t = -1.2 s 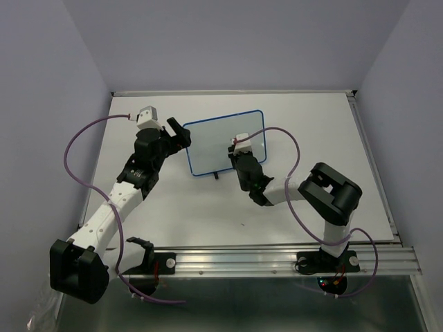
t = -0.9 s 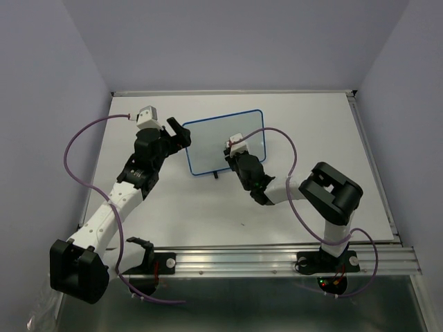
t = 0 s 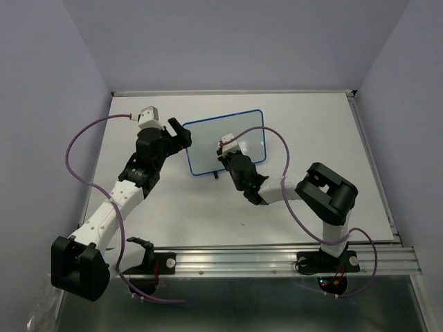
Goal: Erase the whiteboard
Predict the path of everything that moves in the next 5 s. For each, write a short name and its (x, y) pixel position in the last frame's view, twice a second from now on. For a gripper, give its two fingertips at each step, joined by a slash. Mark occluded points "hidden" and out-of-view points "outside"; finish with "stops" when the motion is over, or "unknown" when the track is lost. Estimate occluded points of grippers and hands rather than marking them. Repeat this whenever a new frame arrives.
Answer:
black bone-shaped eraser: hidden hidden hidden hidden hidden (239, 152) (240, 149) (240, 144) (241, 142) (241, 149) (242, 149)
robot's right gripper: (224, 148)/(230, 145) (222, 147)/(228, 145) (225, 154)/(231, 152) (237, 146)/(243, 144) (239, 139)/(245, 138) (234, 151)/(240, 149) (235, 154)/(241, 152) (239, 137)/(245, 135) (234, 141)/(240, 139) (235, 151)/(240, 150) (237, 159)/(242, 157)

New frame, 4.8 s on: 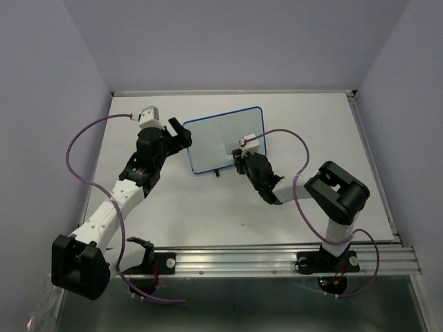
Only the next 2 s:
black bone-shaped eraser: (240, 152) (242, 149) (229, 173) (221, 186) (221, 186)
robot's left gripper: (169, 139)/(189, 131) (169, 138)/(189, 131) (168, 138)/(189, 131) (167, 137)/(188, 129) (159, 137)/(180, 128)
robot's right gripper: (235, 156)/(240, 154) (239, 145)/(244, 143) (235, 142)/(235, 142) (233, 145)/(248, 138) (277, 132)/(299, 139)

